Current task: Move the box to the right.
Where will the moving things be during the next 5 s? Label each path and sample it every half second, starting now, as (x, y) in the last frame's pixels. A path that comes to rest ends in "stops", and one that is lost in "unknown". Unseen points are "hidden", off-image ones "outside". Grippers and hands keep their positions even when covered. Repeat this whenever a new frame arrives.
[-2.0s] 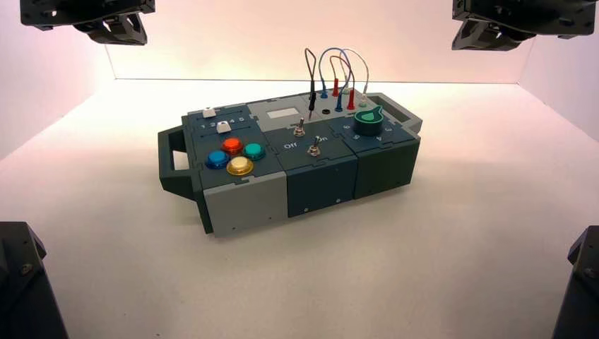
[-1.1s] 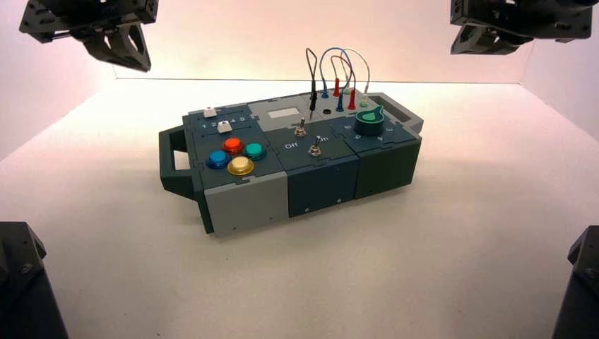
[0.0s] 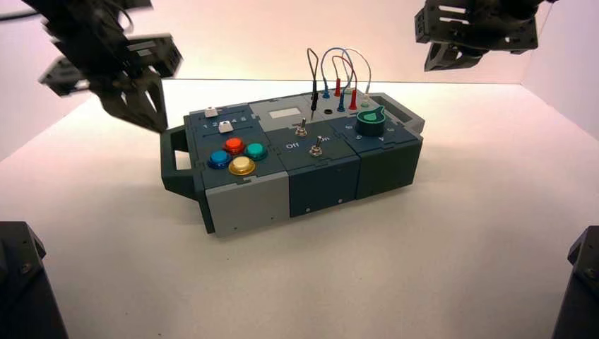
dark control box with buttons, wires and handles: (291, 156) (291, 156) (291, 156) (291, 156) (292, 156) (295, 155) (297, 155) (300, 154) (319, 151) (347, 149) (354, 149)
robot's left gripper: (152, 120) (183, 120) (182, 121) (164, 130) (171, 131) (179, 129) (182, 128) (185, 125) (201, 118) (227, 111) (242, 115)
robot's right gripper: (435, 61) (427, 68) (418, 73) (410, 76) (401, 84) (398, 95) (394, 105) (405, 108) (430, 107) (464, 106) (522, 105)

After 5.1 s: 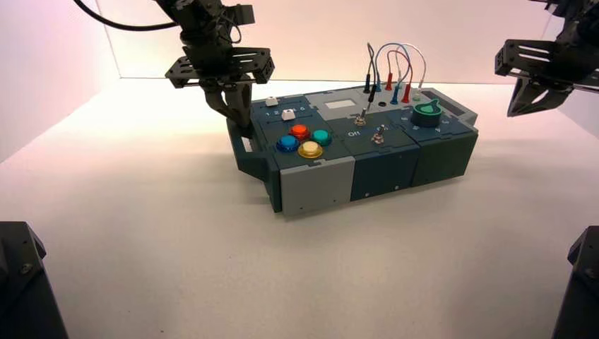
dark control box with buttons, wires and handles: (354, 149) (355, 149) (356, 149) (356, 149) (356, 149) (361, 149) (372, 149) stops
robot's left gripper: (242, 115) (243, 115) (245, 114) (246, 114) (246, 114) (251, 112) (256, 107) (256, 106) (251, 95) (249, 40) (183, 17)
robot's right gripper: (522, 105) (497, 98) (480, 100) (455, 101) (457, 106) (472, 109) (495, 111) (502, 109) (489, 100) (503, 60) (525, 25)

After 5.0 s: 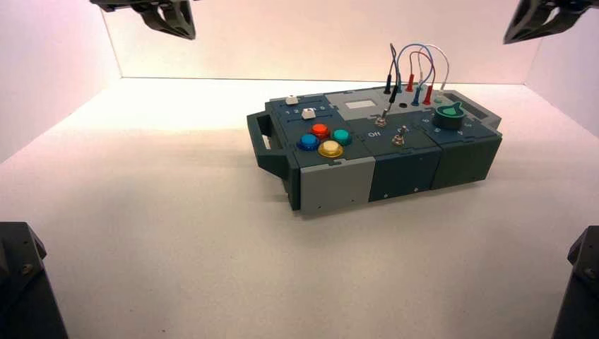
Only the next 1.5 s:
robot's left gripper: (180, 15) (155, 6) outside unknown
robot's right gripper: (532, 25) (571, 29) (575, 30) unknown

